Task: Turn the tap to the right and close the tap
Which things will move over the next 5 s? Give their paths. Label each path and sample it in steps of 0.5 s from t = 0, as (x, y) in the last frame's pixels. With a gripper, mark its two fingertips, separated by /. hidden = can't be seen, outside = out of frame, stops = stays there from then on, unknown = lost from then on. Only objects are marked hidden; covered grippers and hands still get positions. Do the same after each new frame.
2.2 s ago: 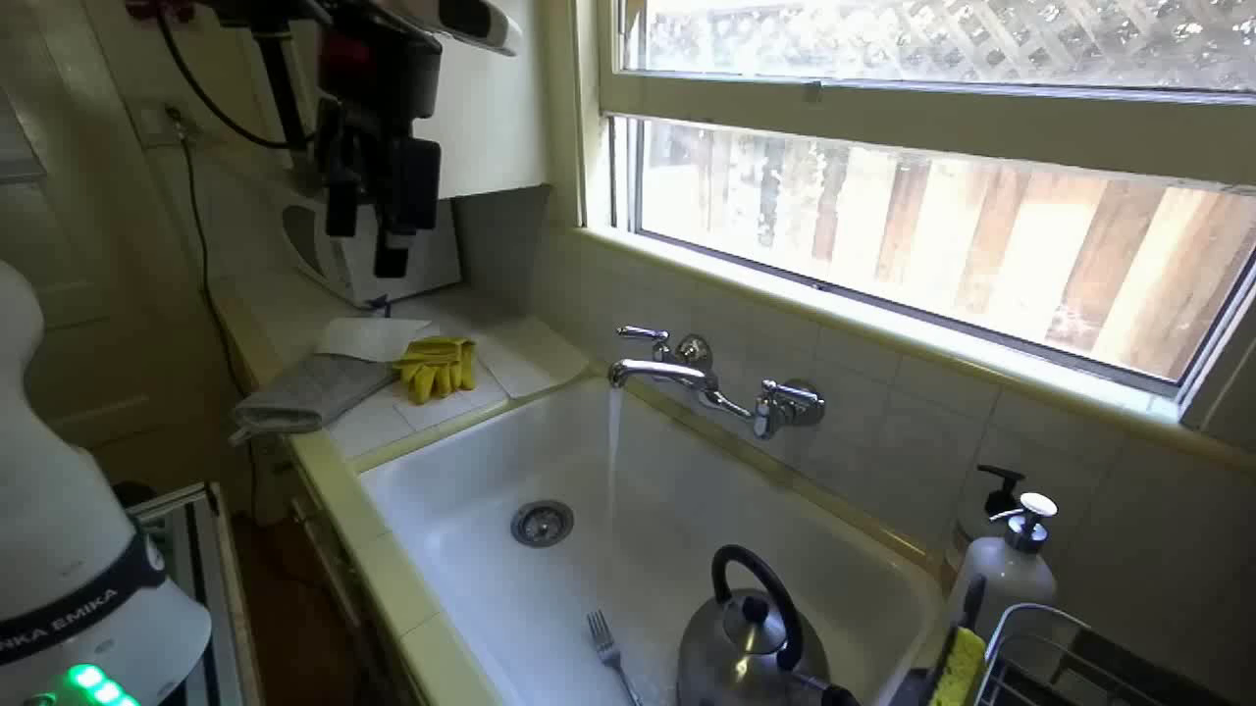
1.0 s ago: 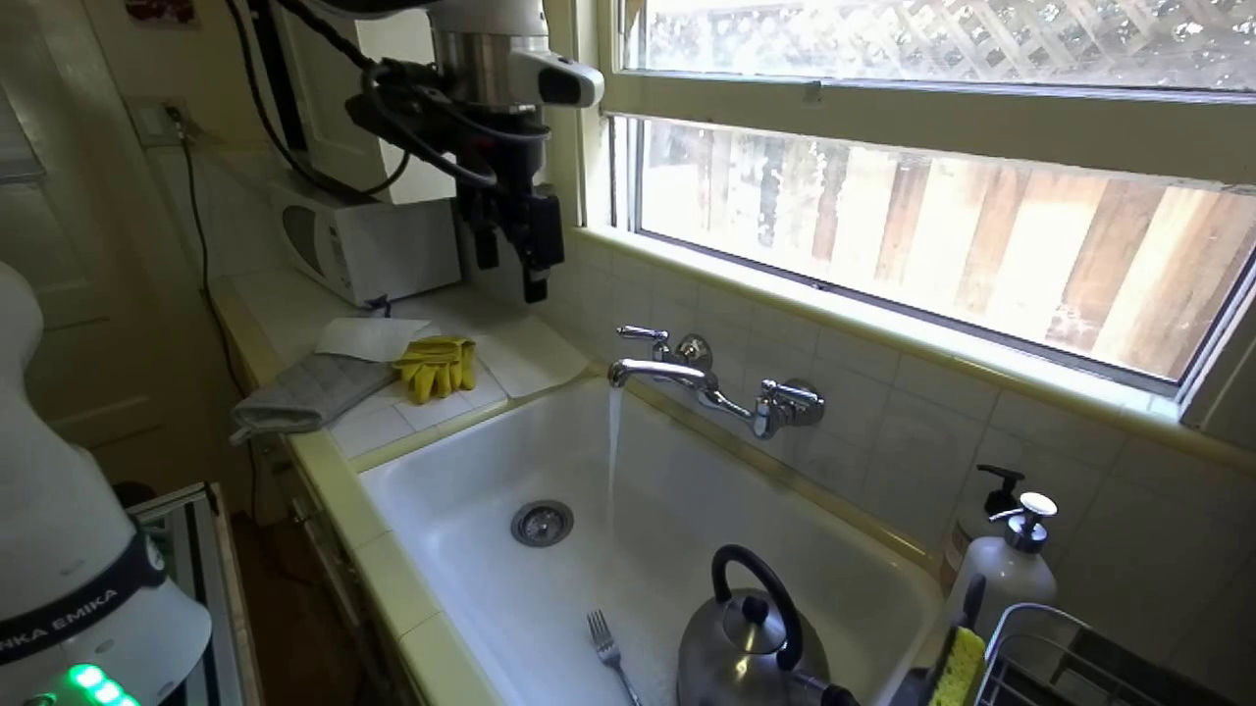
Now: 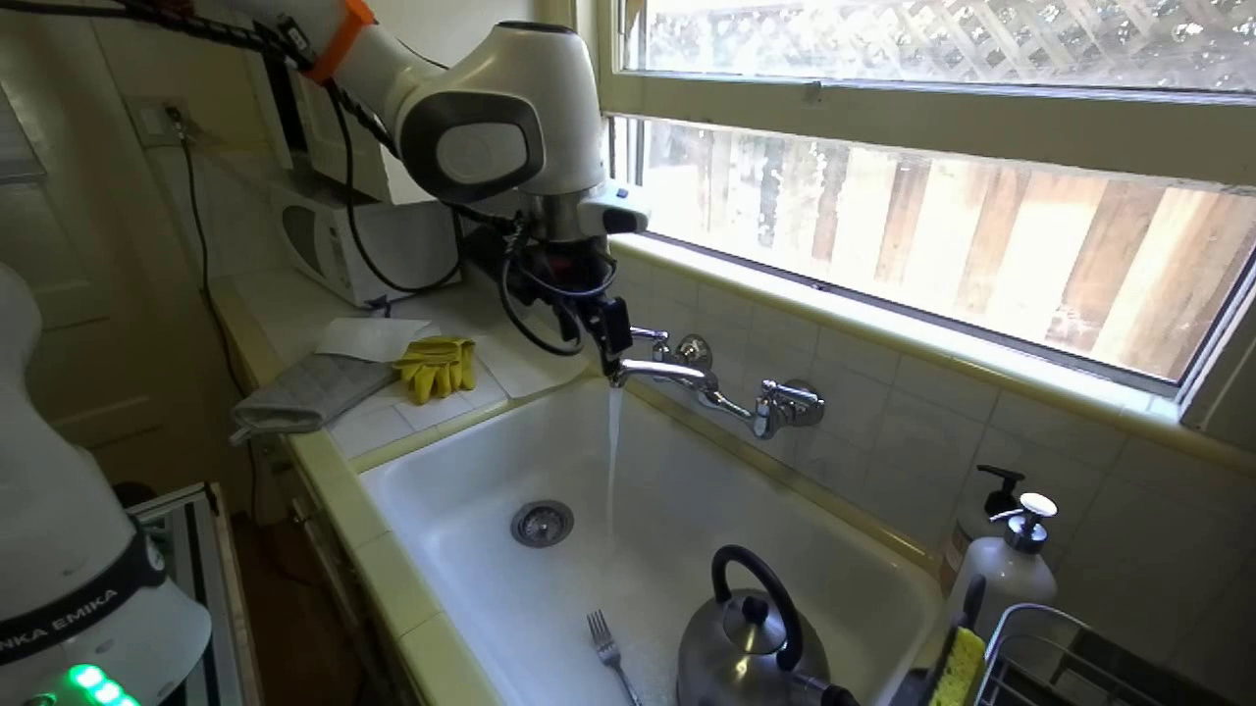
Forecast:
gripper: (610, 371)/(571, 341) (627, 384)/(590, 353) (641, 384)/(605, 355) (654, 390)/(620, 360) (659, 400)/(625, 368) (660, 406)/(626, 374) (660, 409)/(627, 376) (661, 410)/(627, 377) (662, 415)/(628, 381) stops

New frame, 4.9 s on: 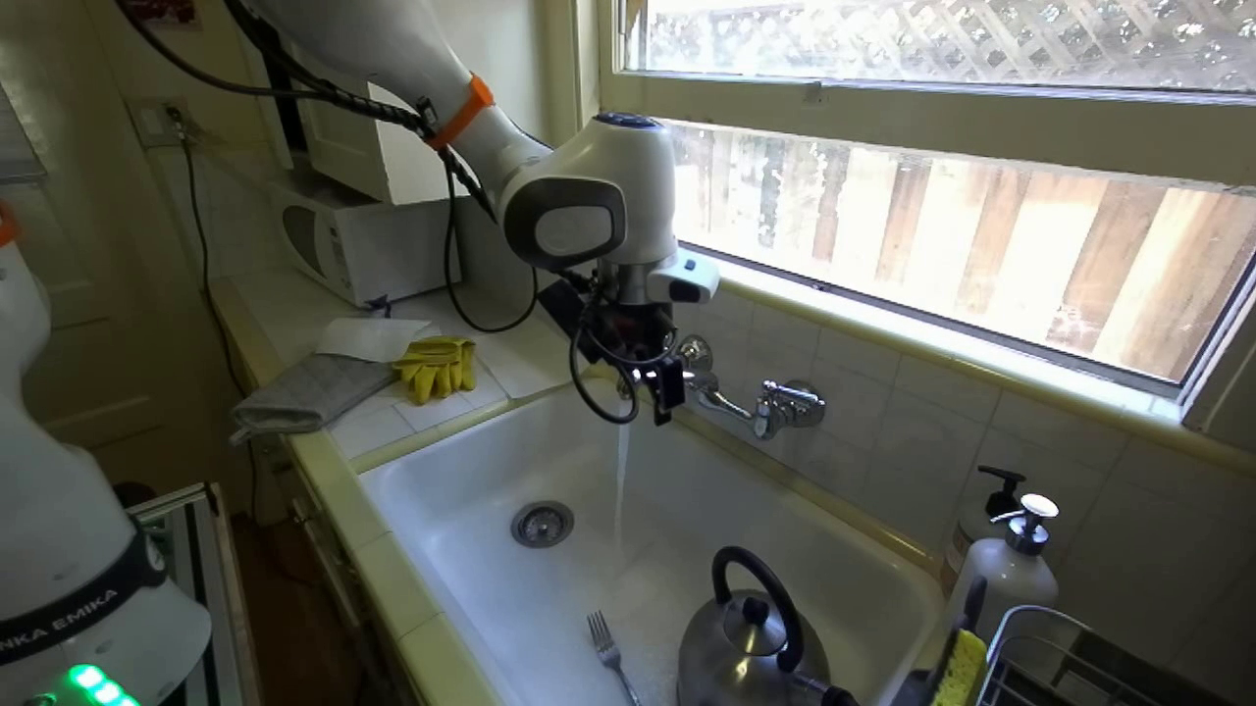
gripper: (662, 422)/(629, 386) (663, 424)/(630, 388) (663, 428)/(630, 391) (663, 431)/(630, 394) (664, 434)/(631, 397) (658, 434)/(624, 396) (637, 397)/(600, 361) (597, 341)/(567, 309) (587, 334)/(569, 304) (609, 346)/(591, 315) (616, 345)/(599, 315)

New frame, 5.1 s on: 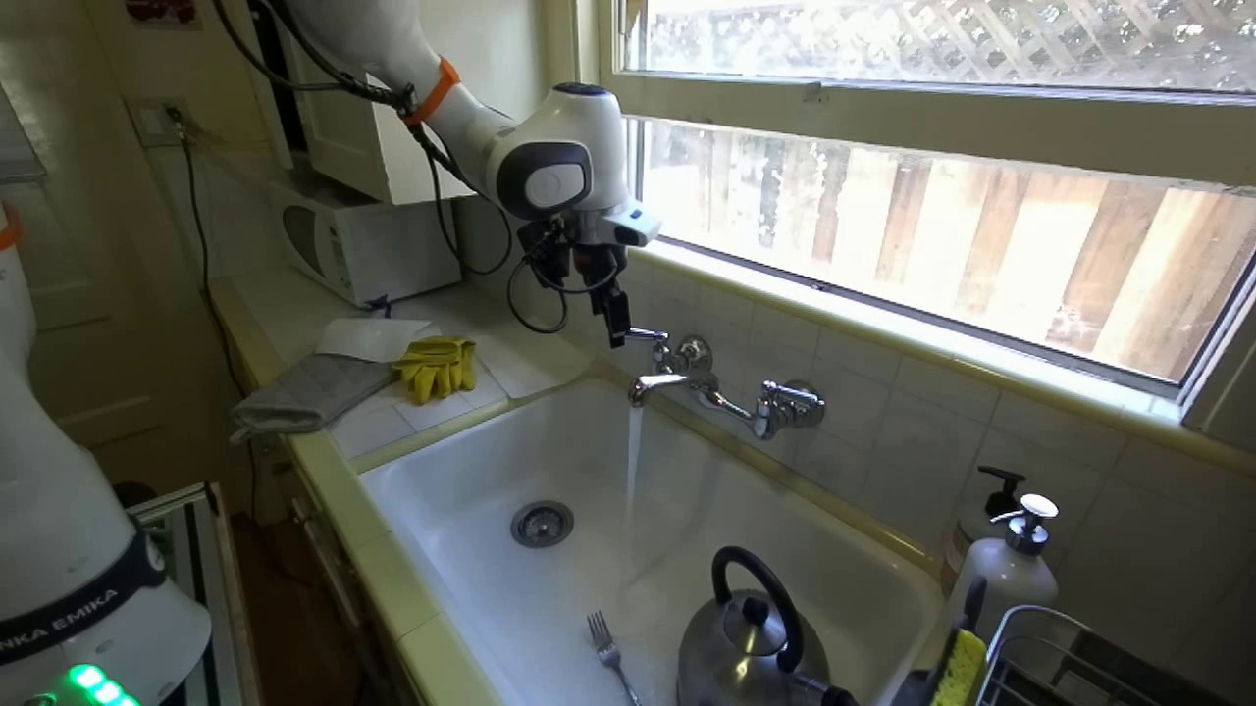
gripper: (617, 345)/(600, 315) (625, 337)/(606, 308) (626, 337)/(607, 309) (628, 341)/(609, 313) (631, 343)/(607, 317) (633, 341)/(607, 318) (636, 340)/(607, 321) (636, 339)/(606, 319) (622, 322)/(594, 302) (601, 326)/(572, 304) (587, 333)/(555, 307)

